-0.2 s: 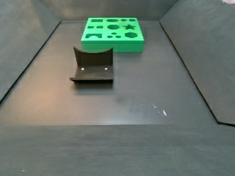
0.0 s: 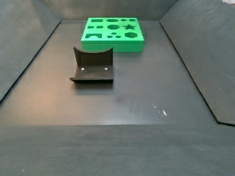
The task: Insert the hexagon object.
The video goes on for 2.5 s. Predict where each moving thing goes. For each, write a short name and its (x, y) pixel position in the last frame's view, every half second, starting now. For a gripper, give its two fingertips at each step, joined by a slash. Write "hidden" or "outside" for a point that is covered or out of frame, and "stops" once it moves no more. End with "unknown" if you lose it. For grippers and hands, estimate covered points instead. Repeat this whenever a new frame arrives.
blue hexagonal peg: hidden hidden (135, 14) (132, 17) (130, 20) (130, 22)
robot gripper: outside outside outside (125, 7)/(141, 6) (122, 13)/(138, 13) (123, 18)/(138, 17)

